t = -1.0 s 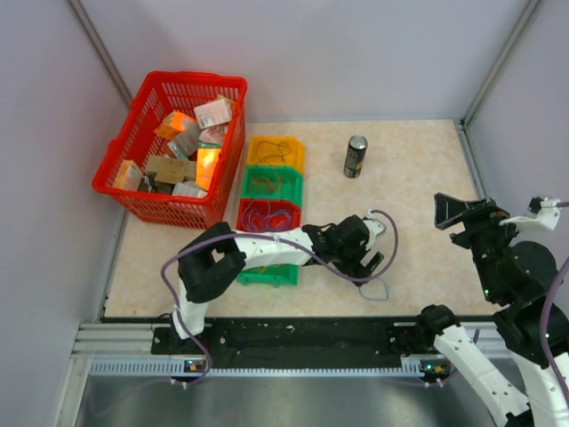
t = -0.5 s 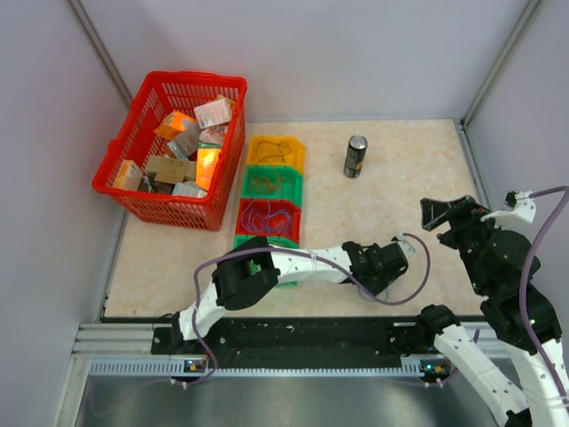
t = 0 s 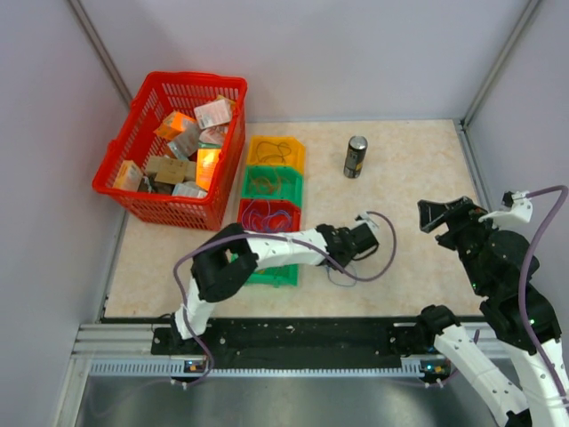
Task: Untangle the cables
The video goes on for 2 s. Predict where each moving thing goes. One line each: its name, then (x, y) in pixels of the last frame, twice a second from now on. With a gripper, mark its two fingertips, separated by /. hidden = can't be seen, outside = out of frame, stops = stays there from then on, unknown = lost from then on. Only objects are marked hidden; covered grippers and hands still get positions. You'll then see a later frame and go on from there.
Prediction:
thin blue cable loop: (341, 275) (308, 199) (280, 223) stops
robot's left gripper: (334, 259)/(334, 259) (287, 192)/(287, 192) (268, 214)/(268, 214) (259, 200)/(282, 203) (260, 153)/(288, 165)
robot's right gripper: (422, 200)/(445, 211) (420, 202)/(443, 213) (416, 202)/(440, 213) (408, 204)/(432, 214) (388, 207)/(417, 213)

